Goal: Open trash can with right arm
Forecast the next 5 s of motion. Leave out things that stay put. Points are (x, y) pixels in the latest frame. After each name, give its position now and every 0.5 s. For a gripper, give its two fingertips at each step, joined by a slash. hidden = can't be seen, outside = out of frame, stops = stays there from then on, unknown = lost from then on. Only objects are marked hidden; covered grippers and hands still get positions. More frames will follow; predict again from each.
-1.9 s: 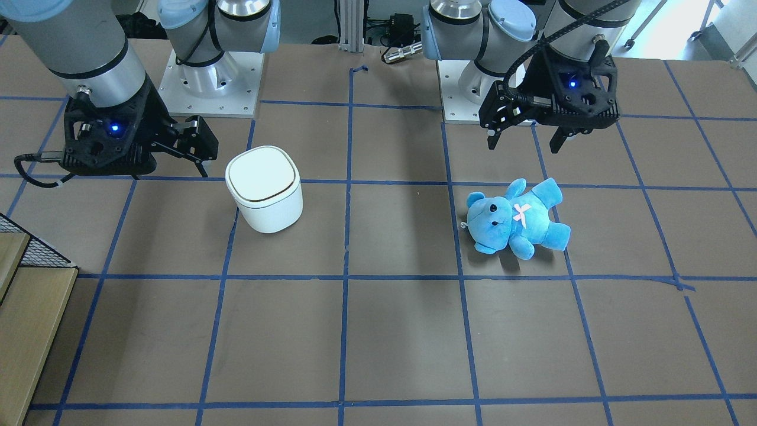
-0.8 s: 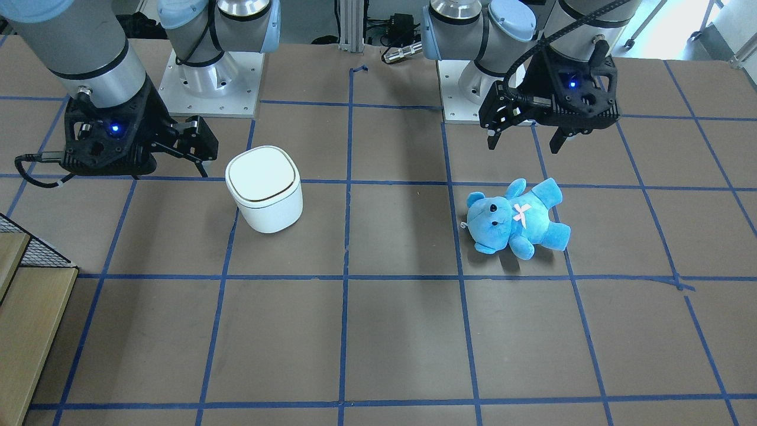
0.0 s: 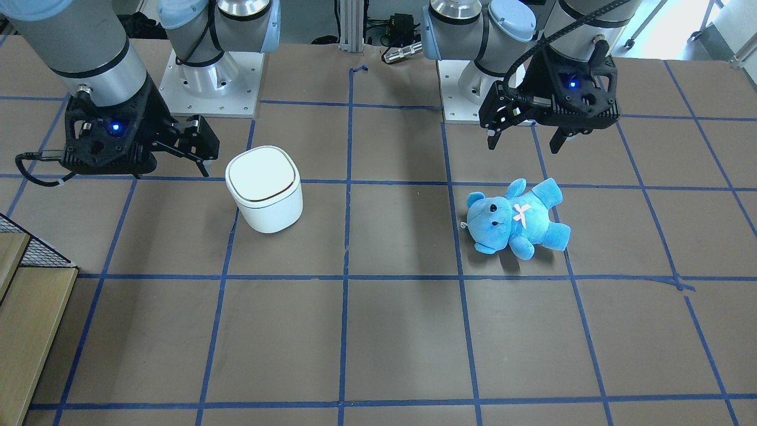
robot's right gripper: (206, 171)/(145, 172) (245, 167)/(190, 164) (277, 158)/(260, 156) (288, 152)/(288, 152) (265, 155)/(265, 155) (249, 157)/(249, 157) (253, 160)/(253, 160) (253, 168)/(253, 168) (254, 171)/(254, 171) (253, 168)/(253, 168) (256, 145)/(256, 145)

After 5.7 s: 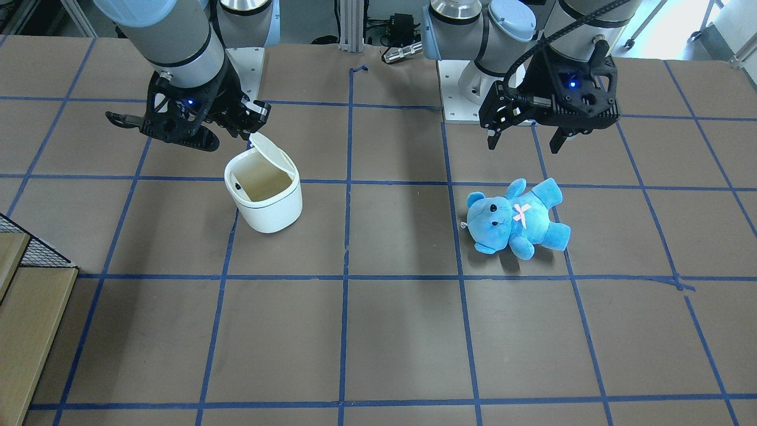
robot's right gripper: (246, 133)/(239, 131) (238, 147)/(198, 145) (235, 154)/(172, 159) (231, 156)/(169, 167) (232, 153)/(172, 164) (221, 149)/(162, 152) (209, 151)/(150, 152) (212, 151)/(153, 152) (211, 151)/(152, 152) (198, 151)/(136, 151) (199, 150)/(137, 151)

